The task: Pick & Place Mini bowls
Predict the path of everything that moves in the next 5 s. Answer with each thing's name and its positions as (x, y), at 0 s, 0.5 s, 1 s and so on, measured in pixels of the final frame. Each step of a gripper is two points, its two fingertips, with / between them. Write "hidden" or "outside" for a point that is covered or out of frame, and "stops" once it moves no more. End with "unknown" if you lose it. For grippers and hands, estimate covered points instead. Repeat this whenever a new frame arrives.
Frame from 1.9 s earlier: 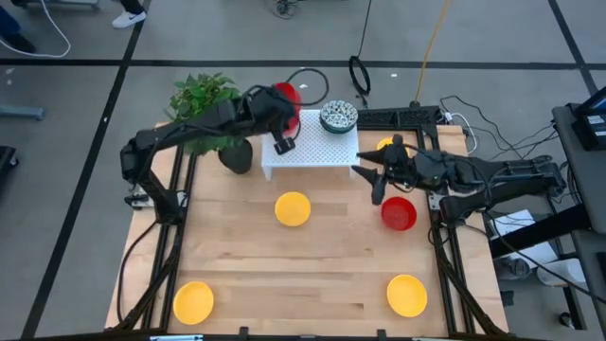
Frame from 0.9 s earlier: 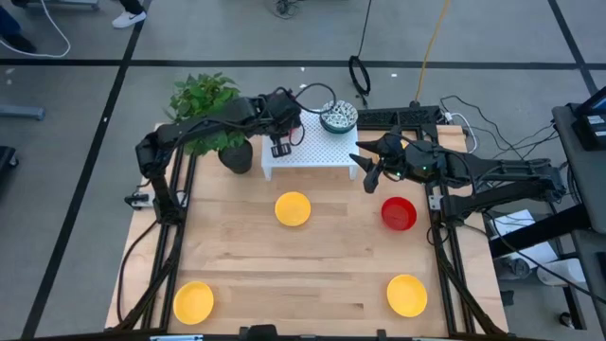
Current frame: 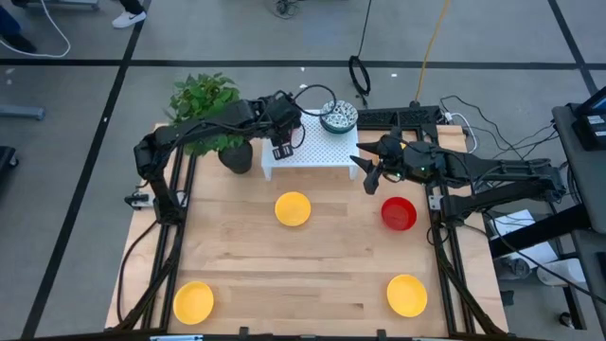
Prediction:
red bowl: (399, 214) (399, 214) (399, 214) (399, 214) (399, 214) (399, 214) (398, 214) (382, 218) (353, 226) (335, 230) (336, 230)
robot's left gripper: (284, 124)/(287, 133) (296, 142)/(299, 154) (305, 171)/(310, 182) (316, 197)/(321, 209) (320, 196)/(325, 208) (320, 186)/(325, 198) (320, 185)/(325, 196) (320, 190)/(324, 203) (318, 197)/(322, 209) (314, 204)/(318, 216) (318, 217)/(321, 230)
robot's right gripper: (351, 155)/(356, 146) (366, 186)/(372, 179) (381, 225)/(385, 216) (390, 225)/(396, 217) (389, 231)/(394, 225) (384, 227)/(389, 220) (386, 228)/(390, 221) (378, 234)/(378, 234) (351, 244)/(351, 244) (339, 250)/(338, 244) (363, 249)/(362, 239)

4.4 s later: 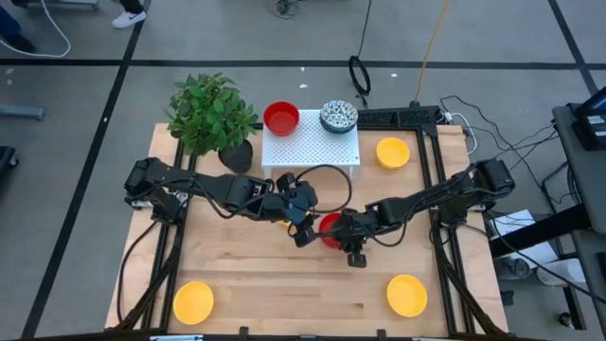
red bowl: (335, 230) (336, 230) (337, 230) (337, 230) (336, 216) (328, 188) (297, 122) (282, 105) (282, 111) (282, 115) (282, 117)
robot's left gripper: (316, 202)/(320, 215) (316, 210)/(320, 222) (333, 245)/(331, 257) (330, 238)/(328, 249) (325, 242)/(325, 242) (332, 209)/(332, 210) (305, 135)/(305, 136) (290, 119)/(290, 119) (289, 125)/(289, 125) (288, 122)/(289, 126) (292, 126)/(296, 136)
robot's right gripper: (338, 249)/(338, 246) (356, 251)/(355, 240) (374, 250)/(373, 239) (375, 250)/(374, 239) (375, 249)/(374, 239) (373, 246)/(373, 237) (363, 233)/(364, 224) (358, 220)/(360, 212) (357, 213)/(359, 205) stops

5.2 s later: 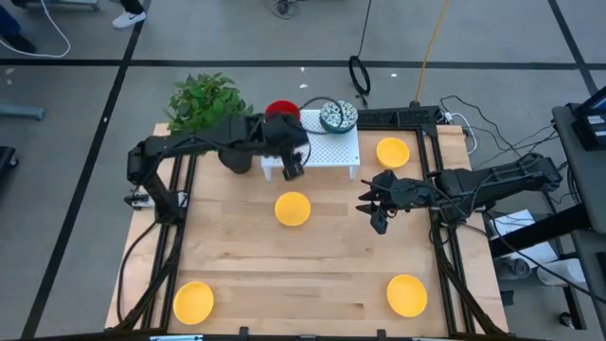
yellow bowl: (193, 302) (193, 302) (193, 302) (193, 302) (195, 297) (197, 290) (227, 250) (263, 201) (300, 153) (307, 143) (308, 143)
robot's left gripper: (299, 141)/(303, 152) (280, 216)/(286, 226) (229, 271)/(240, 279) (205, 310)/(217, 313) (209, 297)/(220, 299) (215, 296)/(216, 296) (245, 280)/(246, 280) (306, 213)/(306, 214) (312, 165)/(312, 166) (308, 159)/(309, 159) (308, 152)/(310, 159)

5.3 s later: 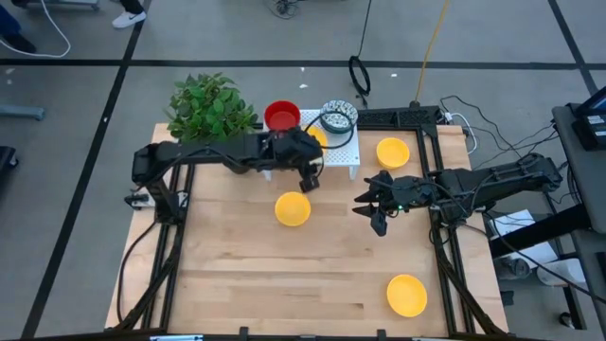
yellow bowl: (293, 208) (293, 208) (293, 208) (293, 208) (297, 206) (306, 201) (320, 175) (310, 133) (307, 139) stops
robot's left gripper: (319, 154)/(322, 163) (313, 214)/(315, 224) (298, 226)/(301, 238) (290, 220)/(290, 232) (287, 216)/(287, 225) (288, 223)/(288, 224) (319, 196)/(319, 196) (313, 151)/(313, 152) (308, 152)/(309, 154) (308, 150)/(310, 157) (305, 144)/(309, 158)
robot's right gripper: (352, 209)/(354, 201) (353, 209)/(354, 201) (353, 209)/(354, 201) (353, 209)/(354, 201) (353, 209)/(354, 201) (353, 210)/(354, 201) (355, 209)/(356, 201) (364, 201)/(367, 193) (368, 194)/(372, 187) (371, 183)/(375, 176) (372, 171)/(378, 165)

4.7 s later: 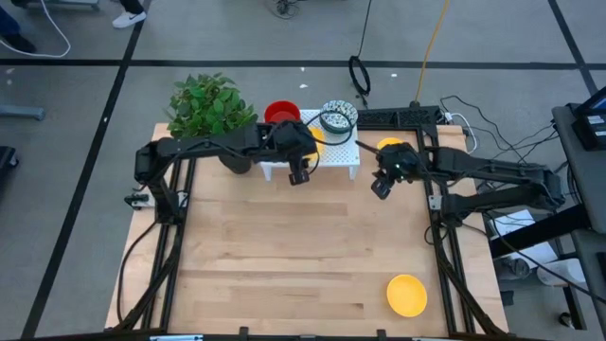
yellow bowl: (392, 152) hidden (392, 152) (392, 152) hidden hidden hidden hidden (331, 206) stops
robot's left gripper: (307, 147)/(310, 158) (305, 142)/(309, 157) (306, 132)/(310, 149) (305, 131)/(310, 147) (305, 133)/(310, 150) (306, 133)/(310, 150) (305, 134)/(310, 151) (305, 149)/(309, 165) (316, 190)/(316, 205) (307, 214)/(305, 230) (306, 206)/(306, 221)
robot's right gripper: (372, 175)/(377, 168) (375, 170)/(383, 163) (376, 167)/(385, 160) (382, 167)/(387, 163) (391, 168)/(397, 162) (384, 174)/(390, 166) (388, 177)/(388, 177) (374, 184)/(374, 184) (353, 215)/(353, 215) (328, 221)/(328, 219) (340, 218)/(341, 209)

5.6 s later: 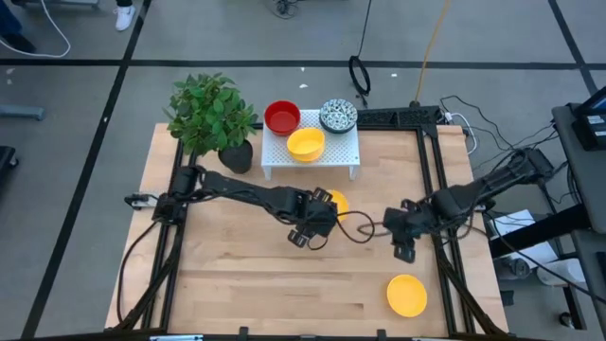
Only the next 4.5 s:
yellow bowl: (331, 207) (330, 207) (326, 183) (319, 155) (311, 133) (307, 133) (306, 137) stops
robot's left gripper: (322, 214)/(316, 225) (322, 214)/(318, 222) (317, 217)/(317, 217) (317, 167)/(317, 168) (313, 152)/(313, 152) (308, 148)/(309, 150) (306, 151)/(306, 153) (311, 146)/(313, 156) (314, 157)/(317, 170) (317, 181)/(319, 192)
robot's right gripper: (390, 242)/(392, 233) (400, 260)/(402, 251) (407, 281)/(407, 271) (413, 290)/(409, 279) (411, 290)/(407, 280) (408, 292)/(406, 282) (407, 291)/(404, 280) (407, 292)/(405, 281) (405, 287)/(402, 275) (397, 272)/(396, 266)

